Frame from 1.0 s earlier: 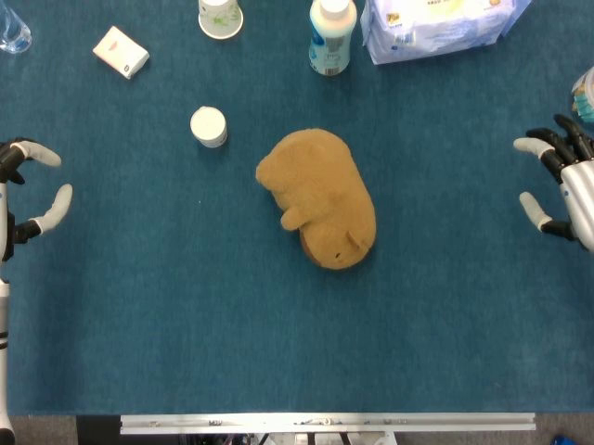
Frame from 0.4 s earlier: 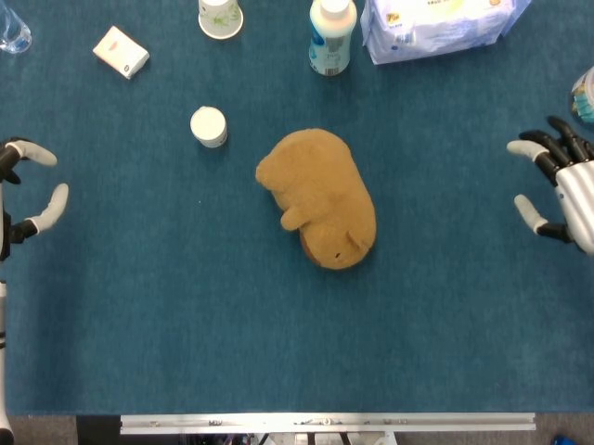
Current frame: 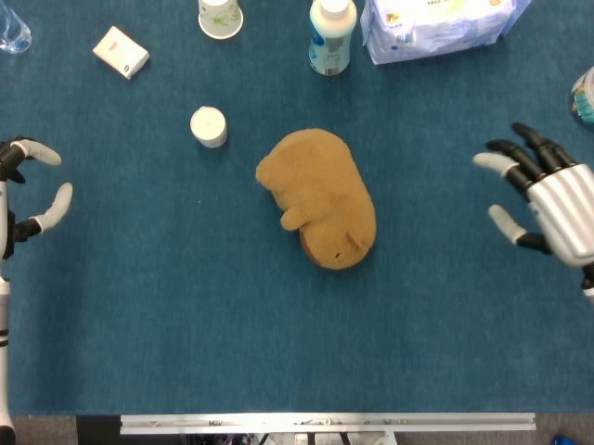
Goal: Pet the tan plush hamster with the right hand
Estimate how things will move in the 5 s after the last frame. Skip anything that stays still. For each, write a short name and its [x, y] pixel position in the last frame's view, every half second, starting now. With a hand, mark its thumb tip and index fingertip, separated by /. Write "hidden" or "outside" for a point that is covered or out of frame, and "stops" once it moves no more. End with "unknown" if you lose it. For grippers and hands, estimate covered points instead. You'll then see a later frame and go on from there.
right robot hand: [493, 210]/[476, 159] [442, 248]/[399, 210] [410, 252]/[371, 234] [396, 255]/[359, 244] [382, 256]/[345, 247] [379, 249]/[342, 239] [375, 248]/[340, 238] [370, 246]/[336, 235] [370, 245]/[344, 238] [369, 244]/[336, 235] [363, 243]/[322, 233]

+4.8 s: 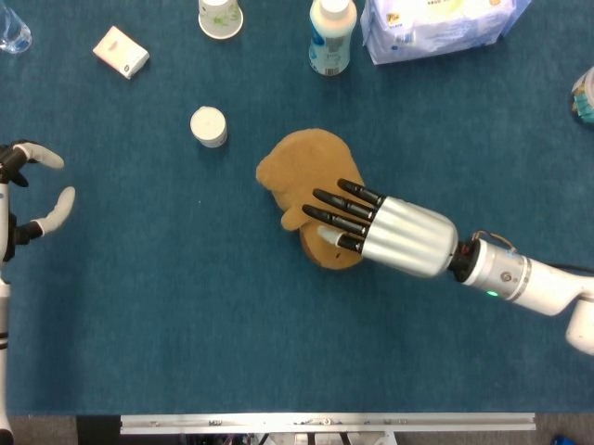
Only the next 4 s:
right robot hand: [368, 244]/[319, 230] [357, 242]/[327, 236] [355, 239]/[331, 235] [356, 245]/[315, 236] [357, 241]/[327, 235] [359, 240]/[330, 232] [366, 243]/[319, 226] [401, 236]/[340, 205] [540, 231]/[509, 168]

